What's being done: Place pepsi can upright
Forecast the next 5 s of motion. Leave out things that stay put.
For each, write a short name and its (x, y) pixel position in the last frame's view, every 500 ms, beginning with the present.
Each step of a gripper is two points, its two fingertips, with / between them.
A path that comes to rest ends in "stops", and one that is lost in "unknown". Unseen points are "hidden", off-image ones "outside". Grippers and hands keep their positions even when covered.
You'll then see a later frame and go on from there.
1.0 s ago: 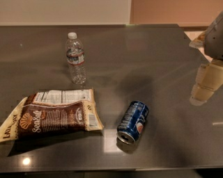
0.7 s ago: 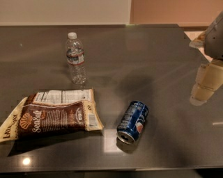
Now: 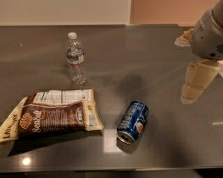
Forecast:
blue pepsi can: (133, 122) (133, 122) (133, 122) (133, 122) (133, 122) (133, 122) (133, 122) (133, 122) (133, 122) (133, 116) (134, 106)
robot gripper: (175, 43)/(185, 102) (155, 47)/(173, 105) (135, 54)/(164, 110) (122, 71)/(163, 124) (109, 88)/(161, 138) (104, 102)/(161, 147) (101, 114)/(160, 153) (106, 130)/(150, 152) (115, 130)/(140, 145) (116, 123)/(139, 138) (116, 108)/(137, 125)

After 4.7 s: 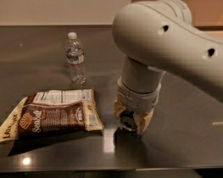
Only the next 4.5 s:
blue pepsi can: (133, 113) (134, 102) (134, 96) (134, 93) (134, 90) (133, 93) (131, 96) (130, 97) (130, 95) (131, 95)
robot gripper: (117, 119)/(139, 135) (116, 102)/(136, 121) (117, 91)/(133, 111) (118, 83)/(131, 103) (120, 74)/(128, 95) (120, 76)/(127, 96) (121, 78)/(127, 97) (122, 78)/(127, 96) (124, 76)/(128, 93) (124, 76)/(128, 92)

